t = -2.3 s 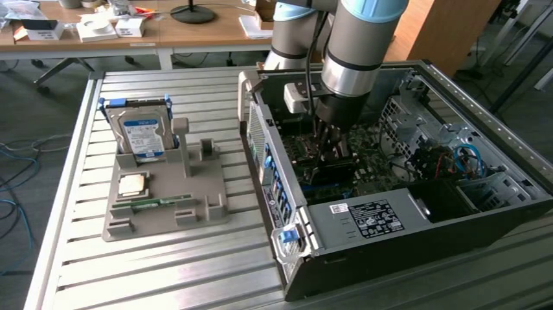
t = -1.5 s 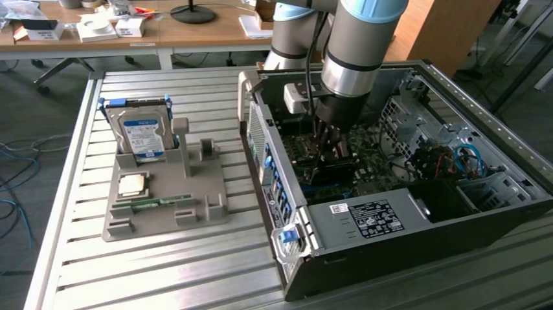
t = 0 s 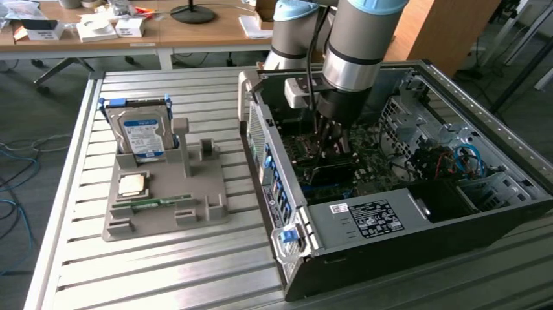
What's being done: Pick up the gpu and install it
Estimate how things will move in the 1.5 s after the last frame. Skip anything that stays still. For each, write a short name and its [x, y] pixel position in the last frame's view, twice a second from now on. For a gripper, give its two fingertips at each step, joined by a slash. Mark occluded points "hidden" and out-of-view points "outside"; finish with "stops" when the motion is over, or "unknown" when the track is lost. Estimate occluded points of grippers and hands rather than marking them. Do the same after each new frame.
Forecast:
gripper: [322, 160]/[322, 161] [323, 157]/[324, 157] [325, 152]/[325, 153] [326, 147]/[327, 147]

